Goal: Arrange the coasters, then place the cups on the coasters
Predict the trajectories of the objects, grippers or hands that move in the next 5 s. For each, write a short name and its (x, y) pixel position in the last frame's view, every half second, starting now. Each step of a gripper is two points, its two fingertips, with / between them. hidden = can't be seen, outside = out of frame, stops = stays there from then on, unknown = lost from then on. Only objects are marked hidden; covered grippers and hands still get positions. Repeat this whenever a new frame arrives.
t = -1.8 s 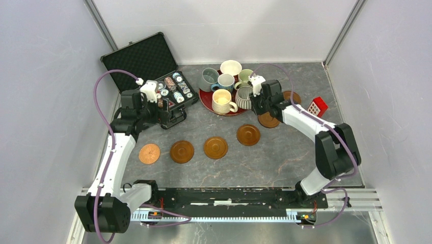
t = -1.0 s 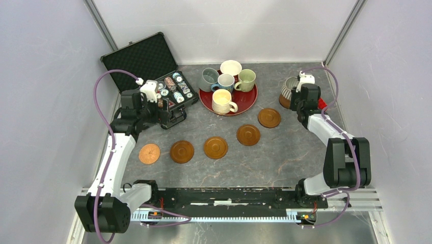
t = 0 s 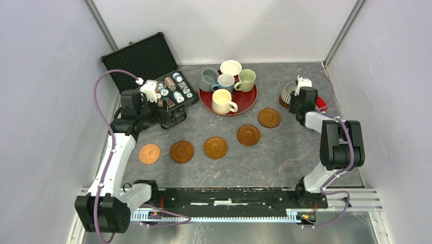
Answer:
robot's right gripper: (292, 105)/(295, 105) (291, 105)/(296, 105) (291, 104)/(299, 104) (285, 106)/(292, 106) (283, 105)/(290, 105) (284, 106)/(293, 105) (275, 105)/(289, 101) (239, 99)/(247, 86) (232, 107)/(237, 98) (230, 109)/(234, 103) (232, 109)/(233, 107)

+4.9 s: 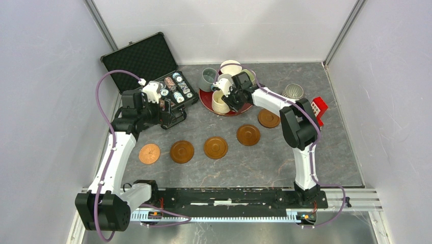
cream yellow mug: (223, 102) (226, 102) (245, 99) (271, 113) stops
robot's left gripper: (156, 112)/(173, 116) (156, 112)/(173, 115) (155, 112)/(173, 115) (155, 112)/(172, 115) (154, 111)/(172, 114) (154, 110)/(172, 114) (154, 110)/(172, 114) (155, 110)/(172, 114) (165, 102)/(180, 108) (195, 86)/(205, 96) (211, 85)/(219, 94)
robot's right gripper: (231, 109)/(233, 105) (233, 110)/(235, 107) (252, 108)/(254, 106) (275, 122)/(278, 121) (275, 123)/(278, 122) (274, 124)/(277, 123) (272, 124)/(278, 122) (268, 120)/(284, 115) (261, 105)/(278, 98) (259, 110)/(274, 102) (263, 109)/(278, 100)

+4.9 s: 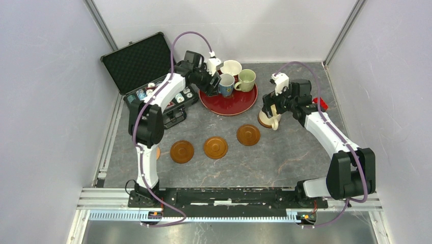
blue mug: (225, 85) (225, 85) (226, 85) hidden (227, 86) (227, 86) (227, 86) (227, 86) (227, 90) (236, 94) (249, 113)
robot's left gripper: (211, 85)/(218, 94) (212, 87)/(220, 95) (217, 90)/(224, 98) (224, 95)/(232, 104) (215, 90)/(227, 99) (170, 90)/(189, 94) (160, 93)/(180, 95) (160, 94)/(180, 97) (160, 94)/(180, 97) (160, 98)/(180, 100) (158, 100)/(179, 103)
robot's right gripper: (263, 109)/(277, 100) (264, 108)/(279, 100) (264, 108)/(279, 100) (264, 109)/(279, 100) (257, 104)/(272, 96) (227, 96)/(242, 89) (221, 96)/(234, 93) (226, 96)/(234, 94) (229, 95)/(231, 94) (239, 104)/(241, 104) (255, 126)/(257, 125)

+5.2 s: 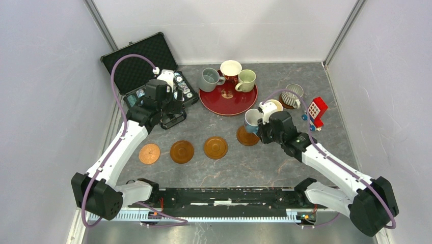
blue mug: (253, 121) (253, 124) (251, 128) stops
robot's right gripper: (257, 133)/(260, 131) (256, 136)/(258, 135) (255, 139)/(258, 138) (251, 140)/(259, 137) (249, 144)/(264, 135) (250, 139)/(261, 132) (254, 141)/(258, 138) stops

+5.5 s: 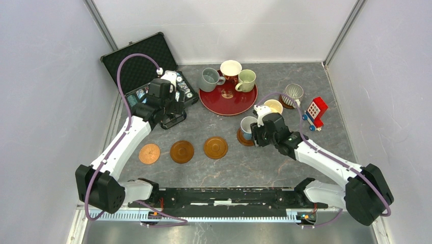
light green mug: (246, 80) (246, 80) (246, 80) (246, 80) (246, 80) (246, 80) (246, 80) (239, 89) (234, 97) stops
robot's left gripper: (160, 102)/(180, 105) (160, 102)/(180, 105) (160, 102)/(180, 105) (170, 100)/(188, 105) (209, 77)/(222, 84) (231, 85)/(241, 91) (237, 88)/(242, 92) (236, 92)/(238, 94) (222, 104)/(227, 107) (224, 101)/(230, 105) (226, 104)/(227, 104)
robot's right gripper: (251, 139)/(258, 136) (249, 142)/(258, 138) (245, 145)/(256, 140) (247, 137)/(263, 127) (259, 110)/(274, 101) (270, 112)/(284, 105) (271, 110)/(284, 104) (271, 110)/(284, 104) (270, 111)/(282, 105) stops

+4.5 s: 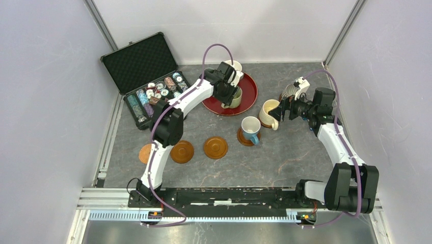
light green mug: (233, 97) (233, 96) (217, 96) (207, 111) (215, 138) (216, 143) stops
robot's left gripper: (224, 101)/(230, 105) (226, 103)/(227, 104) (207, 99)/(208, 99) (203, 132)/(204, 132) (212, 149)/(214, 149) (211, 152)/(212, 152) (211, 153)/(212, 153) (207, 156)/(215, 158) (208, 161)/(218, 163) (212, 161)/(222, 164) (217, 155)/(231, 161)
robot's right gripper: (269, 112)/(281, 106) (269, 112)/(281, 106) (270, 112)/(282, 106) (273, 112)/(286, 107) (276, 111)/(291, 107) stops

